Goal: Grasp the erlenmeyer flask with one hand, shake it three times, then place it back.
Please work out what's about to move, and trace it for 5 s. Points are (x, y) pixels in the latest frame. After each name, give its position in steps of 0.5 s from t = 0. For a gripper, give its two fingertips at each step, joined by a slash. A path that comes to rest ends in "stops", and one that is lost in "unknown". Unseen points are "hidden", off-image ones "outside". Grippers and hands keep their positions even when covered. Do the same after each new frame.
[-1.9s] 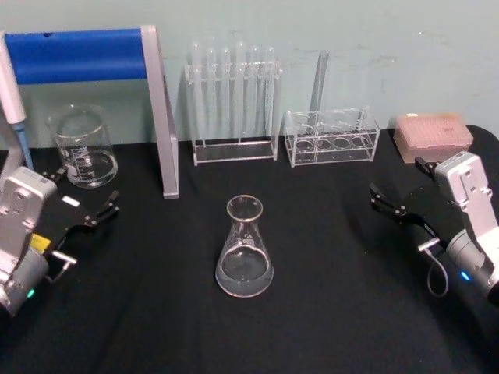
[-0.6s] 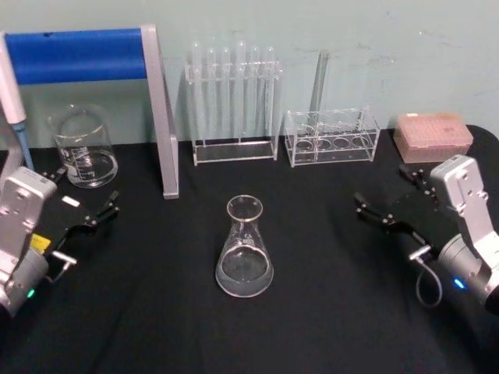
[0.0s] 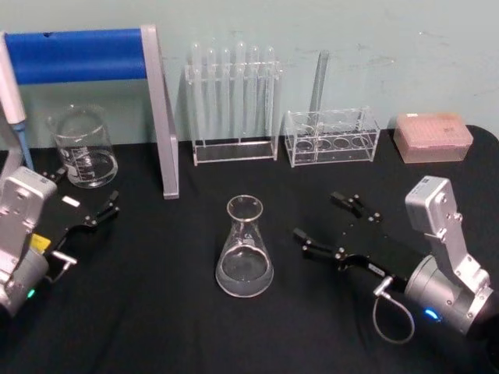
glass erlenmeyer flask: (245, 250) (245, 250) (245, 250) (245, 250) (245, 250) (245, 250) (245, 250) (245, 250) (248, 246) (257, 211) (265, 182)
robot's right gripper: (300, 231)/(336, 196) (273, 241)/(307, 205) (257, 251)/(290, 213) (238, 248)/(270, 210) (225, 239)/(257, 202) (220, 231)/(252, 195) (220, 230)/(252, 194) (225, 224)/(247, 199) (229, 219)/(244, 203) (241, 179)/(258, 162) (251, 141)/(270, 125)

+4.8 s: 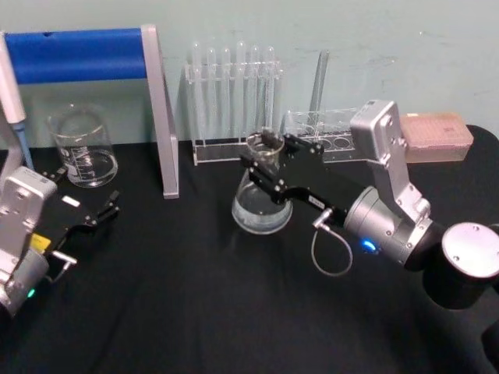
glass erlenmeyer flask: (263, 186) (267, 177) (265, 175) (238, 202) (212, 230) (193, 248) (206, 228) (261, 176) (291, 153) (269, 165) (252, 180)
robot's right gripper: (246, 153)/(264, 137) (255, 134)/(274, 118) (255, 135)/(274, 119) (246, 145)/(265, 128) (196, 187)/(213, 166) (164, 229)/(179, 204) (183, 200)/(200, 178) (247, 140)/(266, 124) (284, 114)/(304, 101) (248, 134)/(267, 119) (188, 189)/(206, 169)

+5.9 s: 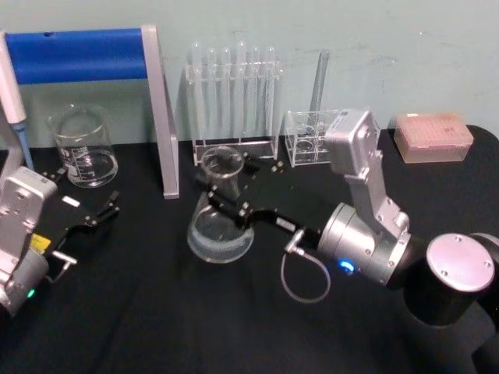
glass erlenmeyer flask: (221, 208) (272, 168) (304, 142) (258, 176) (224, 202) (235, 192) (246, 183) (306, 140) (310, 138) (269, 162) (250, 180)
robot's right gripper: (201, 177)/(219, 158) (272, 117)/(291, 103) (302, 100)/(322, 88) (255, 127)/(274, 113) (195, 180)/(213, 160) (177, 211)/(193, 188) (228, 151)/(246, 134) (294, 106)/(314, 94) (300, 102)/(320, 91) (255, 125)/(275, 111) (234, 144)/(253, 129)

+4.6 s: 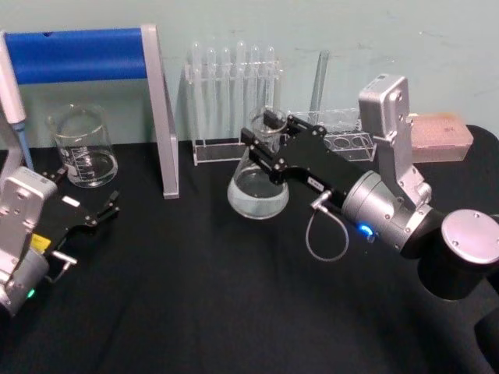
glass erlenmeyer flask: (260, 167) (248, 184) (246, 201) (243, 218) (242, 231) (241, 238) (241, 242) stops
robot's right gripper: (247, 131)/(266, 116) (233, 149)/(252, 133) (230, 167)/(247, 152) (228, 187)/(244, 171) (225, 200)/(242, 184) (224, 207)/(241, 191) (224, 213)/(240, 197) (225, 214)/(241, 198) (223, 215)/(242, 196) (216, 223)/(250, 190) (217, 225)/(252, 191)

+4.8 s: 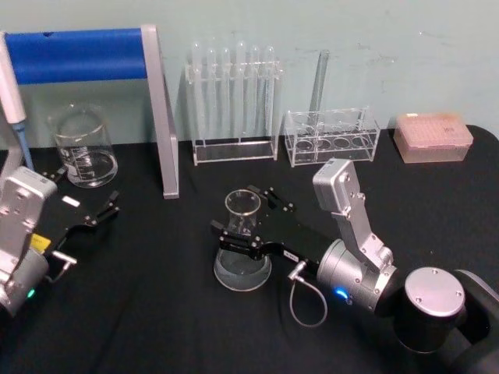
robot's right gripper: (215, 223)/(251, 190) (229, 233)/(264, 199) (268, 252)/(300, 216) (317, 214)/(354, 186) (326, 169)/(369, 149) (320, 178)/(362, 161) (320, 183)/(361, 165) stops

